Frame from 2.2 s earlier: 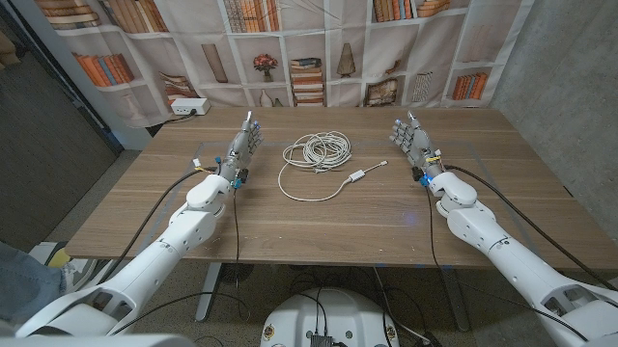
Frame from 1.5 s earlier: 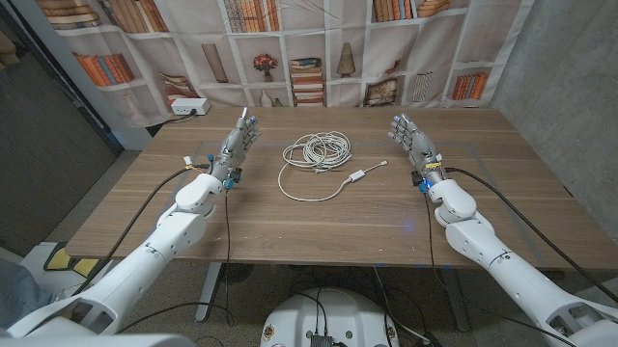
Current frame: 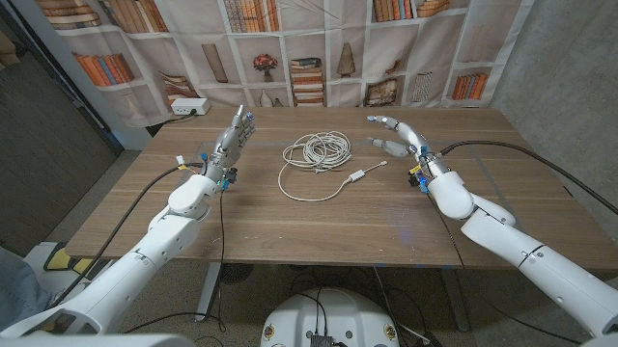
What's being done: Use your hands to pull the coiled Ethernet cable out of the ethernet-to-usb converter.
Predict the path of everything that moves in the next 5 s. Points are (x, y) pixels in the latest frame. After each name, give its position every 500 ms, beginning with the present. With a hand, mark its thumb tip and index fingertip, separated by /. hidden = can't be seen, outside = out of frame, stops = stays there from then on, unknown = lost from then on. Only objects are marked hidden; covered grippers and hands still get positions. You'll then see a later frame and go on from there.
left robot hand: (241, 106)/(251, 114) (238, 106)/(250, 114) (235, 105)/(249, 114) (231, 106)/(246, 115) (227, 108)/(244, 117) (225, 109)/(242, 118) (223, 110)/(240, 119) (221, 113)/(239, 121) stops
right robot hand: (369, 140)/(368, 119) (367, 151)/(363, 129) (365, 161)/(357, 140) (363, 170)/(354, 150) (362, 176)/(353, 158) (363, 180)/(352, 164) (363, 181)/(351, 169) (361, 182)/(351, 170) (358, 183)/(349, 172) stops

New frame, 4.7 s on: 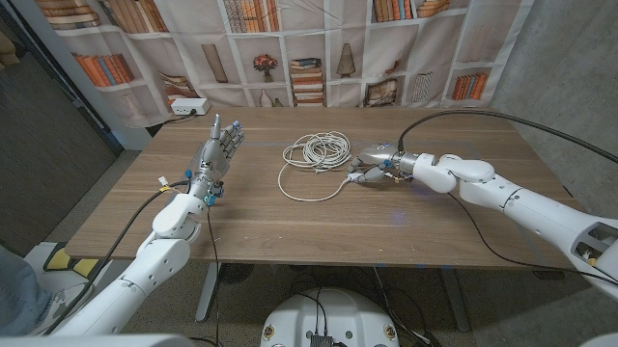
white Ethernet-to-USB converter: (363, 173) (365, 175) (367, 176) (368, 176) (369, 174) (369, 174) (369, 173) (367, 167) (366, 161) (363, 156) (362, 151)
left robot hand: (218, 115)/(238, 122) (220, 114)/(240, 122) (222, 113)/(242, 121) (227, 111)/(245, 120) (233, 109)/(249, 118) (237, 111)/(248, 119) (261, 122)/(258, 118) (270, 125)/(266, 116) (280, 127)/(273, 114) (284, 130)/(277, 113) (290, 132)/(280, 107)
right robot hand: (355, 180)/(350, 172) (355, 181)/(351, 172) (355, 181)/(353, 172) (356, 178)/(354, 170) (356, 173)/(354, 167) (355, 174)/(353, 168) (355, 173)/(353, 167) (354, 167)/(352, 160) (353, 161)/(351, 153) (351, 156)/(347, 148) (350, 149)/(347, 143)

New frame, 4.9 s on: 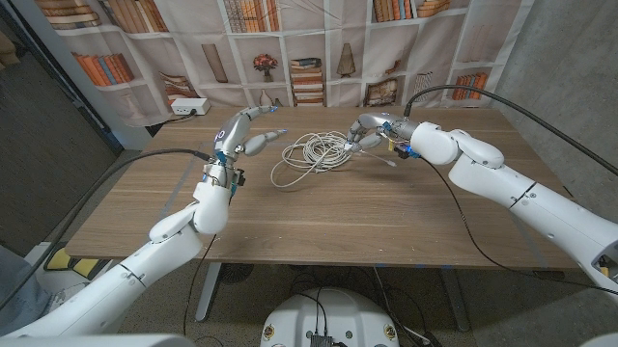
white Ethernet-to-USB converter: (362, 151) (361, 148) (361, 147) (364, 149) (365, 149) (366, 148) (369, 148) (372, 150) stops
left robot hand: (287, 131)/(277, 108) (300, 136)/(292, 104) (319, 139)/(317, 107) (327, 139)/(329, 110) (333, 140)/(337, 113) (338, 141)/(344, 114) (342, 139)/(348, 116) (345, 137)/(349, 118) (346, 137)/(351, 120) (347, 138)/(354, 121) (351, 138)/(357, 123)
right robot hand: (351, 149)/(347, 144) (349, 146)/(347, 140) (351, 143)/(348, 138) (353, 141)/(349, 136) (355, 138)/(350, 135) (356, 136)/(350, 133) (359, 136)/(352, 134) (362, 137)/(355, 135) stops

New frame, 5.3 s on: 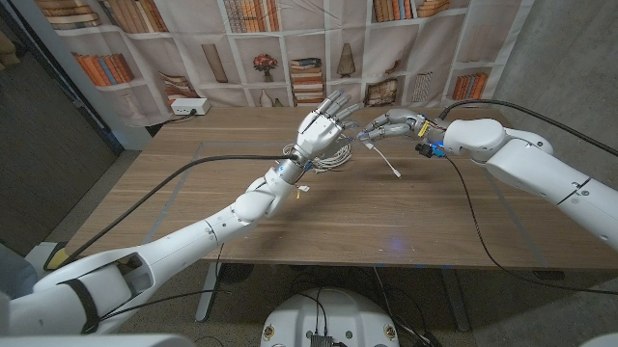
left robot hand: (353, 139)/(358, 124) (356, 138)/(361, 126) (358, 138)/(361, 128) (358, 138)/(361, 129) (358, 138)/(361, 130) (359, 138)/(362, 131) (361, 138)/(364, 131) (362, 137)/(365, 132) stops

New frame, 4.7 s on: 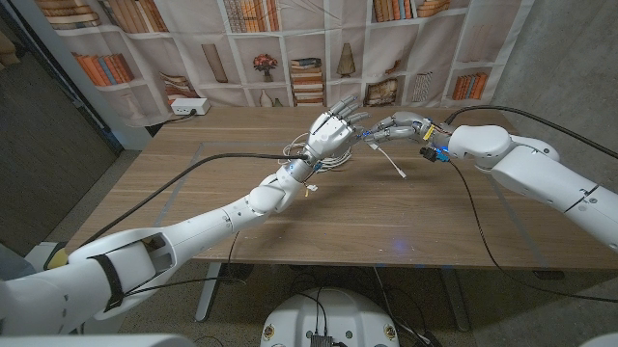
white Ethernet-to-USB converter: (380, 152) (381, 153) (383, 151) (385, 149) (375, 146) (365, 142) (354, 138) (360, 126) (366, 113) (371, 101) (379, 97)
left robot hand: (365, 135)/(367, 132) (366, 135)/(368, 133) (365, 135)/(367, 133) (363, 135)/(366, 133) (356, 130)/(359, 128) (348, 125)/(351, 123) (341, 120)/(344, 119) (345, 109)/(349, 107) (347, 99)/(351, 96) (349, 92)/(352, 87) (355, 89)/(359, 83)
right robot hand: (370, 139)/(365, 136) (371, 139)/(366, 136) (370, 138)/(368, 134) (369, 138)/(371, 133) (369, 136)/(369, 130) (368, 133)/(367, 127) (368, 131)/(365, 123) (364, 124)/(362, 117) (369, 103)/(370, 93) (380, 87)/(389, 80) (375, 92)/(385, 82)

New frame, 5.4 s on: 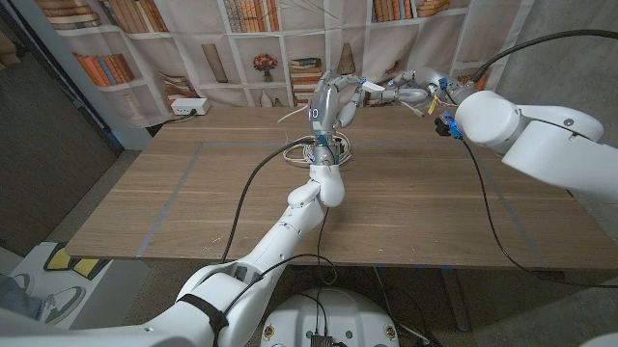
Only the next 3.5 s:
white Ethernet-to-USB converter: (385, 93) (386, 94) (384, 96) (382, 97) (384, 100) (388, 101) (395, 100) (401, 97)
left robot hand: (360, 87)/(365, 80) (363, 89)/(367, 82) (362, 89)/(367, 83) (362, 90)/(367, 83) (363, 90)/(367, 83) (356, 90)/(360, 85) (336, 91)/(340, 86) (316, 92)/(321, 87)

